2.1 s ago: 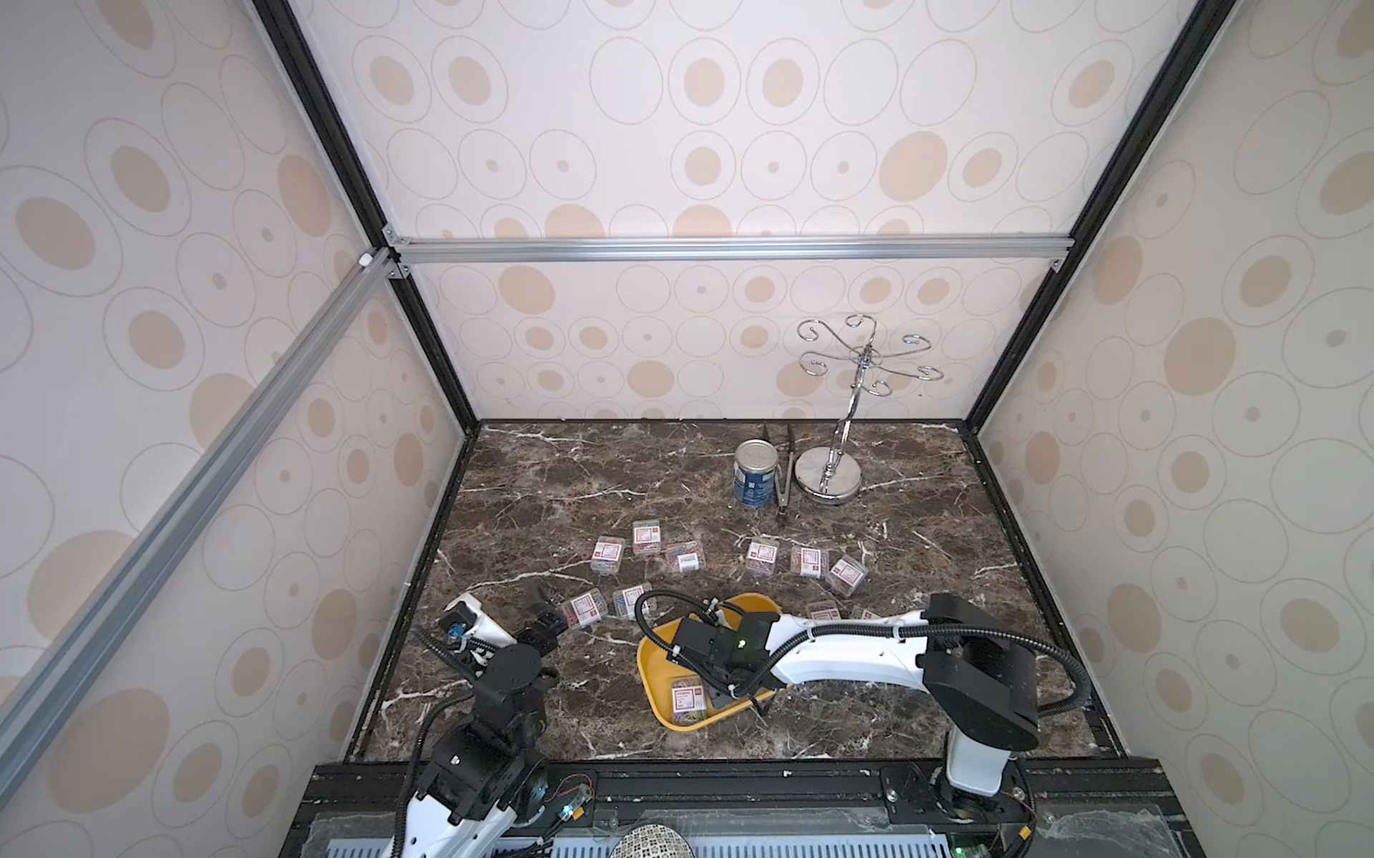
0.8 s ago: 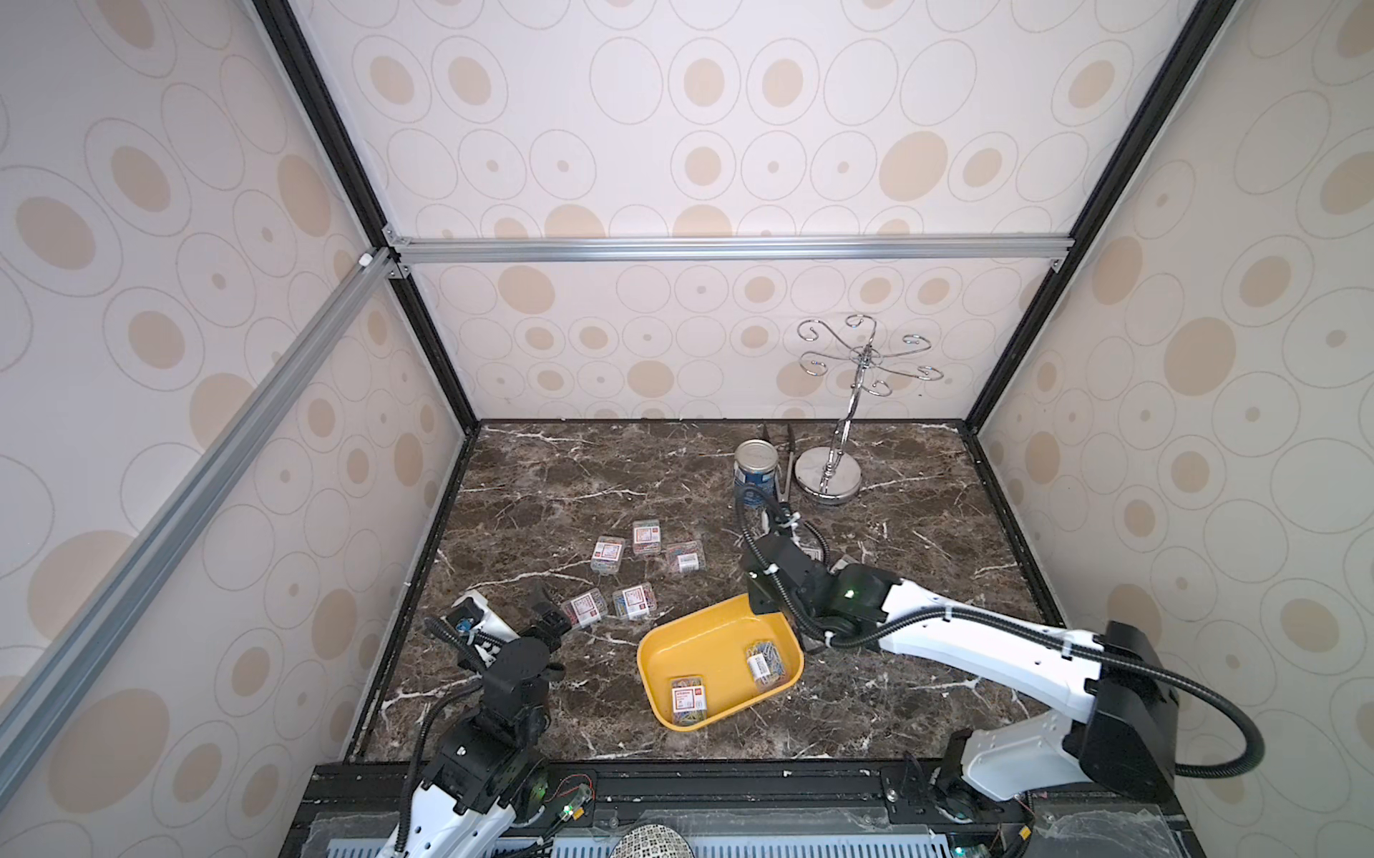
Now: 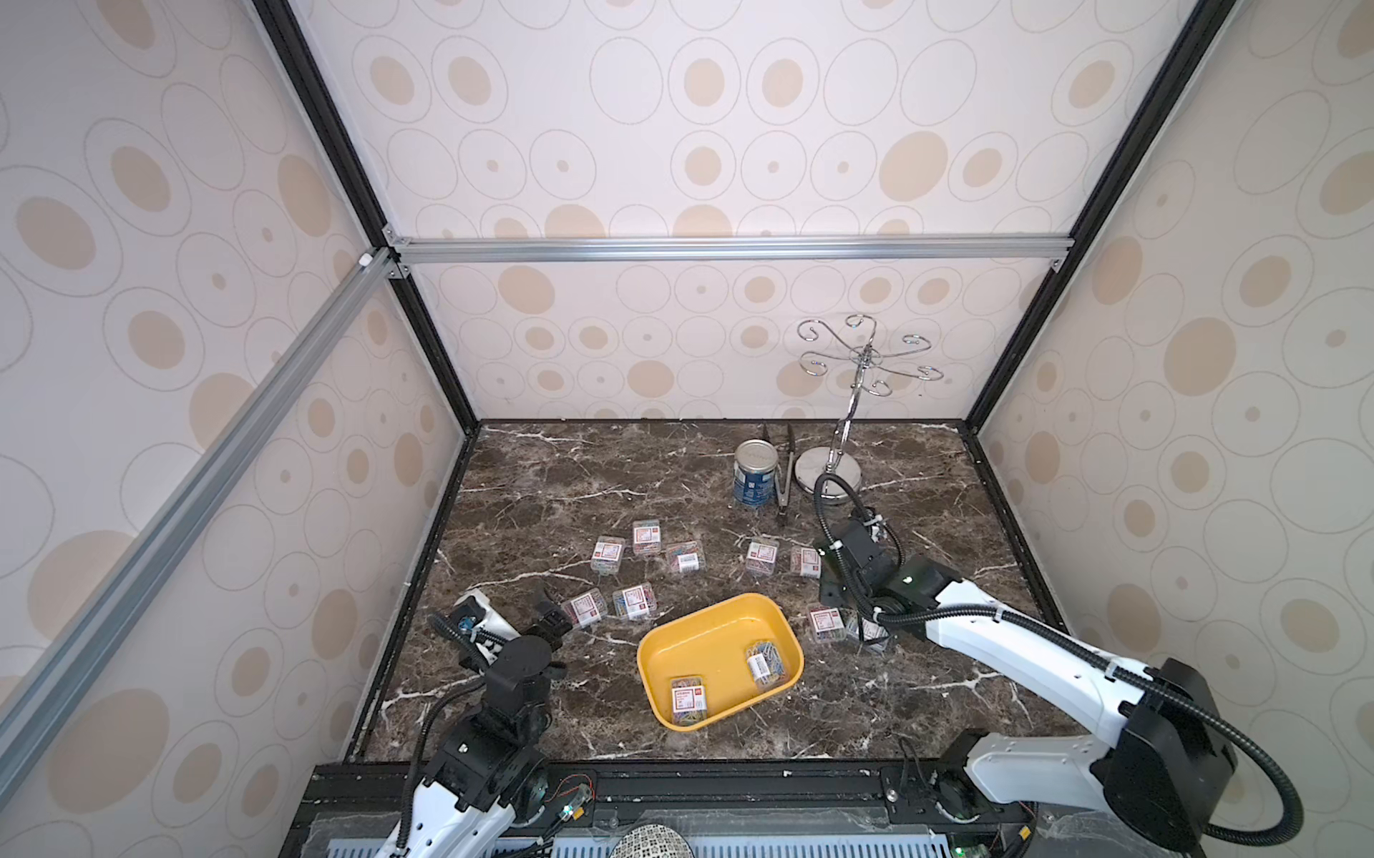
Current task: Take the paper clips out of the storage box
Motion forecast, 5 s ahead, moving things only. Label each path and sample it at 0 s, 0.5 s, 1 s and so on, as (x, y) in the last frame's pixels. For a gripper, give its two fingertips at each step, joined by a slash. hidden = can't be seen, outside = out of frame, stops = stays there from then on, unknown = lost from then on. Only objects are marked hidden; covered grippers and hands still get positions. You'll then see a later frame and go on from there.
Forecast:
left gripper: (543, 590)/(571, 620) (543, 590)/(571, 620) (543, 590)/(571, 620) (543, 590)/(571, 620) (543, 590)/(571, 620) (552, 588)/(580, 616) (605, 571)/(629, 596) (676, 601)/(701, 604) (715, 616)/(741, 613) (738, 649)/(759, 662) (747, 656)/(754, 678)
right gripper: (820, 575)/(829, 601) (792, 583)/(807, 605) (783, 586)/(806, 601) (778, 585)/(807, 595) (781, 577)/(811, 588) (779, 603)/(797, 635) (869, 566)/(878, 598) (868, 557)/(878, 590) stops

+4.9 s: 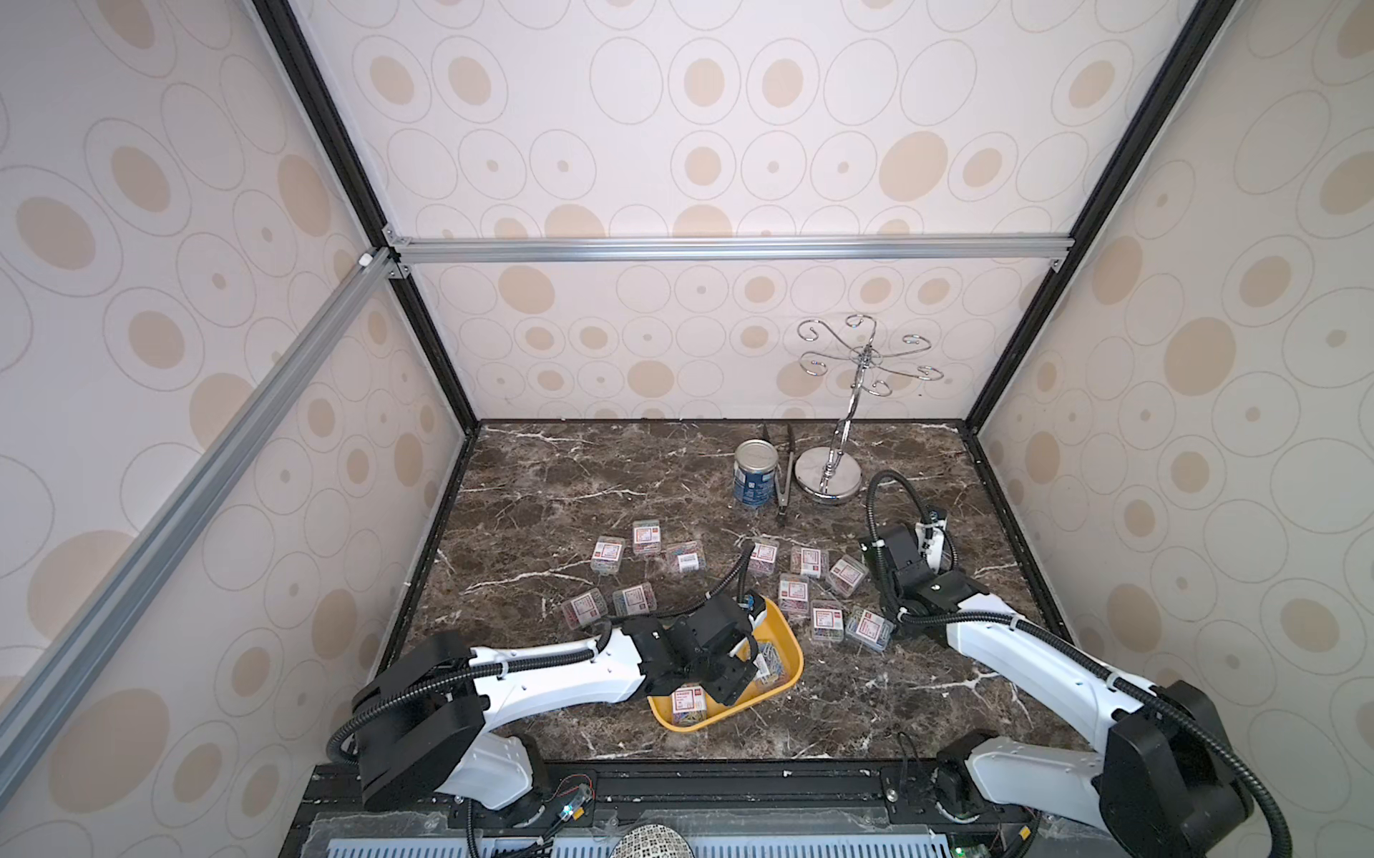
left gripper: (745, 654)/(754, 676) (756, 661)/(756, 689) (758, 651)/(760, 680) (749, 637)/(748, 663) (751, 628)/(747, 654) (758, 627)/(760, 651) (762, 624)/(764, 648) (762, 623)/(764, 647) (745, 608)/(751, 631) (670, 562)/(693, 577) (633, 571)/(659, 581)

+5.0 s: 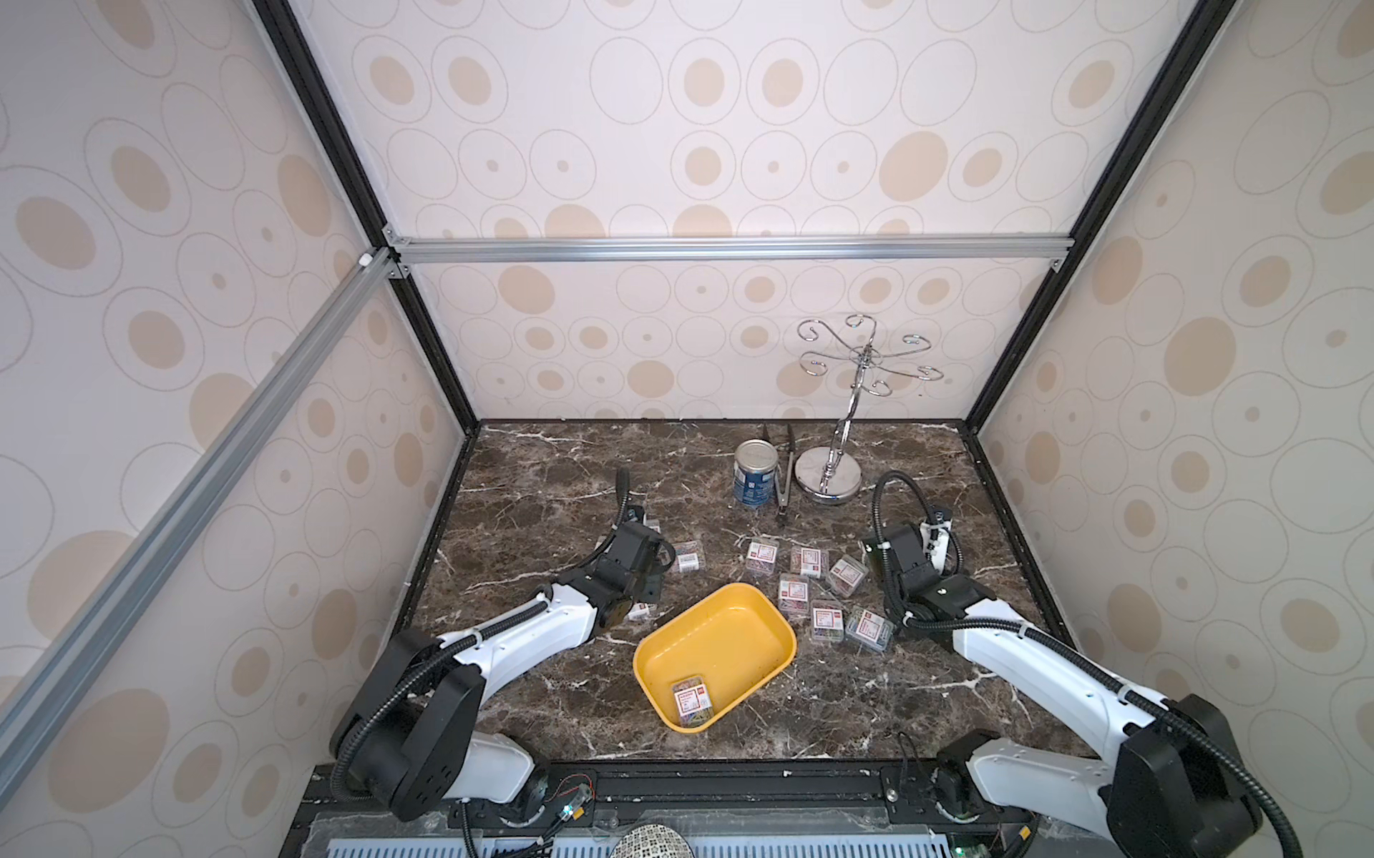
left gripper: (633, 571)/(659, 581) (633, 566)/(661, 577) (627, 562)/(655, 573) (627, 562)/(655, 573) (625, 562)/(655, 573) (616, 558)/(655, 566) (603, 545)/(638, 551) (586, 583)/(616, 595) (588, 576)/(613, 597) stops
right gripper: (863, 547)/(876, 581) (863, 547)/(876, 581) (863, 547)/(876, 581) (863, 547)/(876, 581) (863, 547)/(876, 581) (865, 547)/(878, 581) (874, 562)/(882, 596) (855, 580)/(852, 614) (747, 647)/(756, 679) (683, 690)/(701, 723) (672, 706)/(696, 742)

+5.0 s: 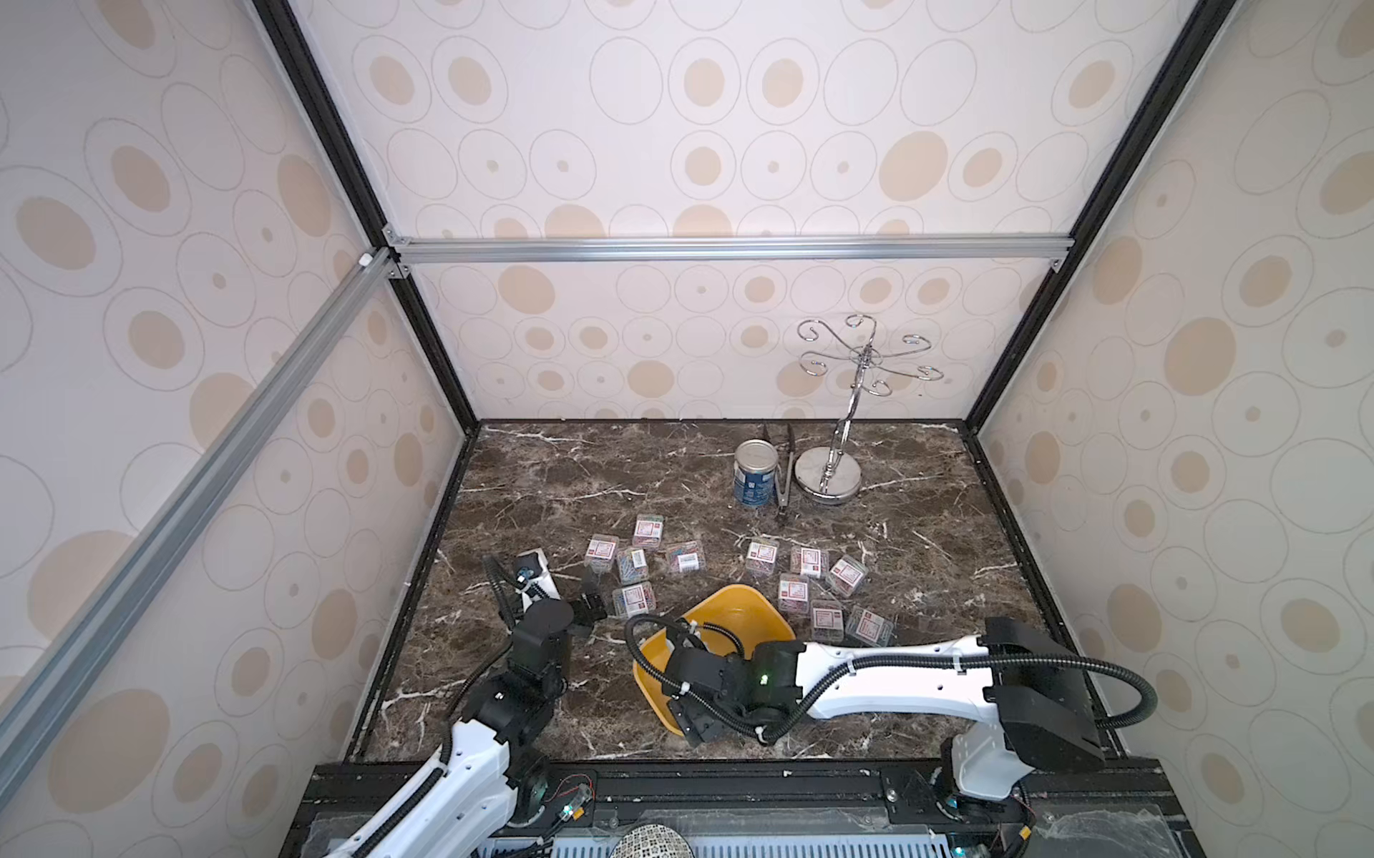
right gripper: (672, 706)/(696, 742) (670, 691)/(691, 723) (659, 678)/(678, 706) (684, 649)/(700, 674) (686, 662)/(702, 686) (681, 664)/(700, 686) (700, 646)/(719, 671) (833, 588)/(842, 616) (882, 583)/(880, 611) (874, 581)/(885, 610) (870, 574)/(888, 607)

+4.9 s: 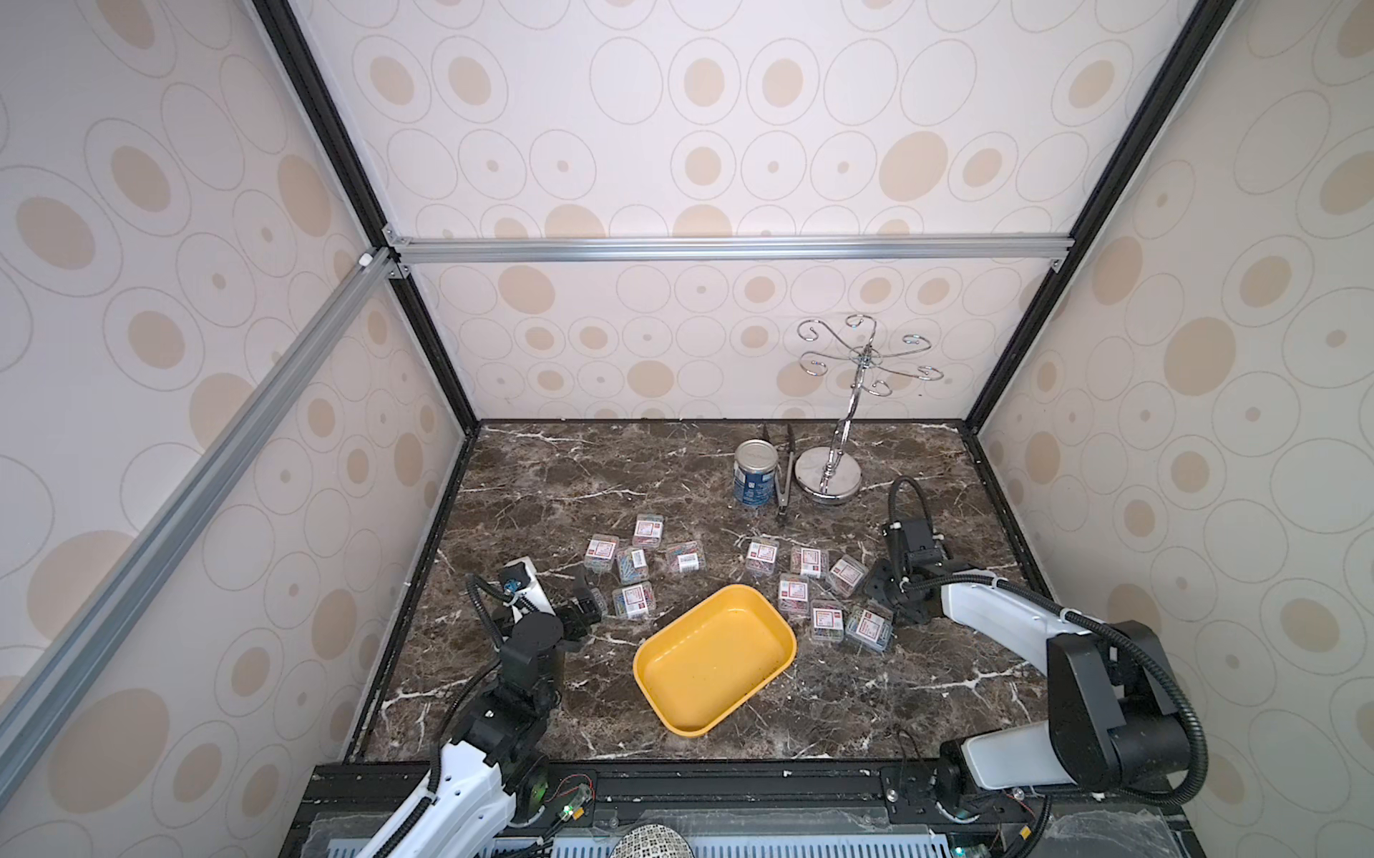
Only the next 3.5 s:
left gripper: (575, 583)/(601, 611) (574, 582)/(599, 610) (567, 557)/(590, 588) (555, 547)/(577, 579) (552, 550)/(573, 583) (565, 543)/(582, 575) stops
right gripper: (867, 579)/(889, 609) (880, 541)/(880, 573) (885, 538)/(882, 569) (884, 541)/(882, 574) (876, 541)/(874, 573) stops

